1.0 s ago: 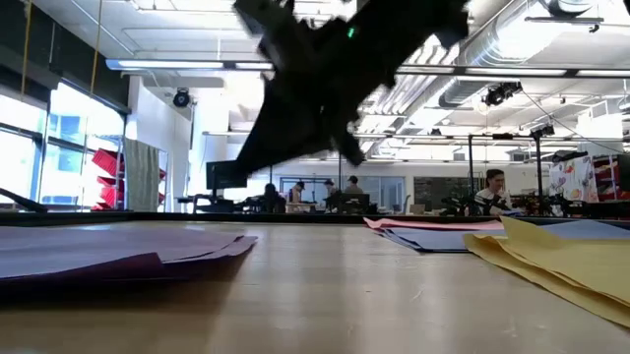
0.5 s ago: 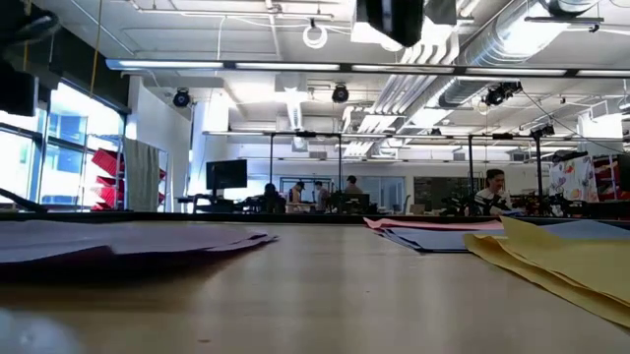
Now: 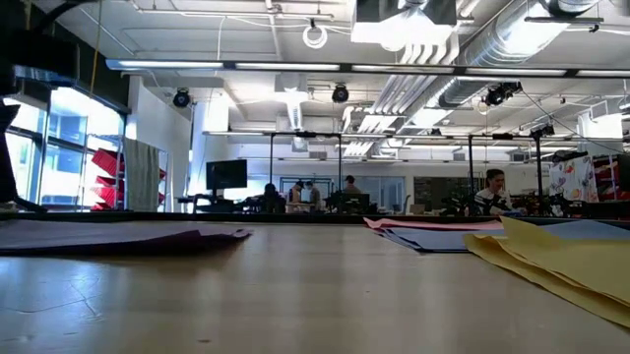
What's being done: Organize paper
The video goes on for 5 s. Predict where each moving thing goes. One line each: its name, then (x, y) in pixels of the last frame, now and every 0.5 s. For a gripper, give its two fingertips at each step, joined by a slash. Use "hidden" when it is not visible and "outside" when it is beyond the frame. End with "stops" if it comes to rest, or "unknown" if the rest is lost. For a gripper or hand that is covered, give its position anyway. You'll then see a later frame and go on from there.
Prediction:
yellow paper stack: (569, 265) (556, 271) (548, 275) (553, 271) (558, 268) stops
robot's left gripper: (7, 204)/(7, 204) outside outside outside outside outside outside (155, 42)/(155, 42) (157, 80)/(157, 80) stops
robot's right gripper: outside outside outside outside outside (540, 16)/(540, 16) (482, 45)/(482, 45) (465, 98)/(465, 98) (477, 138)/(477, 138) (485, 93)/(485, 93) (497, 81)/(497, 81)

